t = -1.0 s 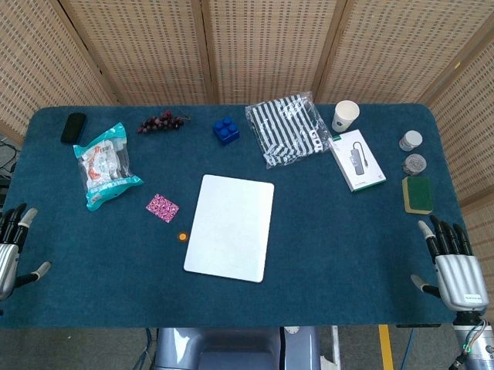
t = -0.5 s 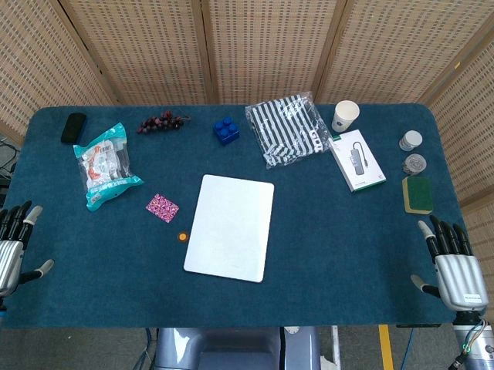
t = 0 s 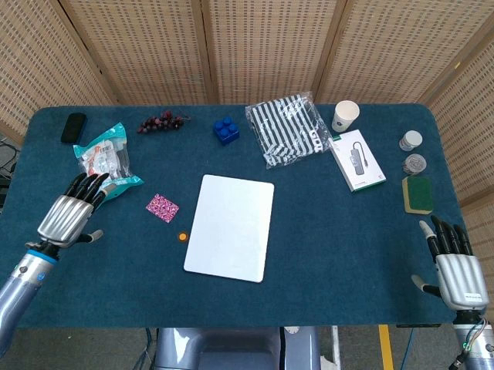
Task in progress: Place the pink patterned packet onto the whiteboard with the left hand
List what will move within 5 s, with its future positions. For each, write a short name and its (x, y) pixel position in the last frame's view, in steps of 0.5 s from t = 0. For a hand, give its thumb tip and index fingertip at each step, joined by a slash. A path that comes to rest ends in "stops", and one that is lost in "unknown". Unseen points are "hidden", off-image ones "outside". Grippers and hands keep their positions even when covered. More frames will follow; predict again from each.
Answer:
pink patterned packet: (162, 208) (162, 208) (162, 208) (162, 208) (162, 208) (162, 209) (162, 204) (167, 201) (191, 209) (221, 222) (223, 223)
left robot hand: (101, 232)/(115, 185) (129, 218)/(146, 186) (146, 221)/(164, 192) (152, 221)/(169, 193) (153, 220)/(170, 194) (155, 219)/(170, 194) (155, 213)/(168, 190) (160, 209)/(173, 186) (182, 216)/(198, 192) (206, 229)/(226, 202) (192, 233)/(209, 209)

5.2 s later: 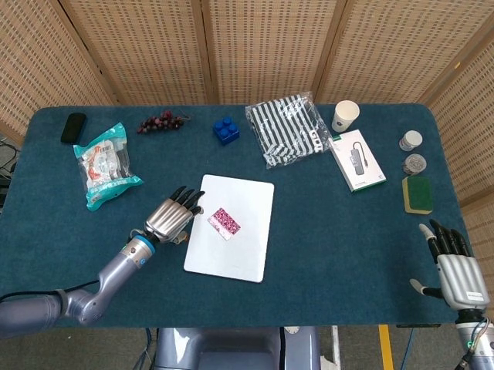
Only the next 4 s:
orange round magnet: (183, 237) (183, 237) (183, 237) (183, 237) (182, 235) (190, 227) (215, 220) (221, 223) (222, 224)
left robot hand: (186, 235)/(201, 212) (175, 244)/(187, 225) (174, 244)/(184, 227) (178, 244)/(186, 229) (178, 241)/(185, 230) (187, 233)/(193, 221) (212, 226)/(218, 214) (217, 230)/(234, 195) (186, 222)/(201, 175)

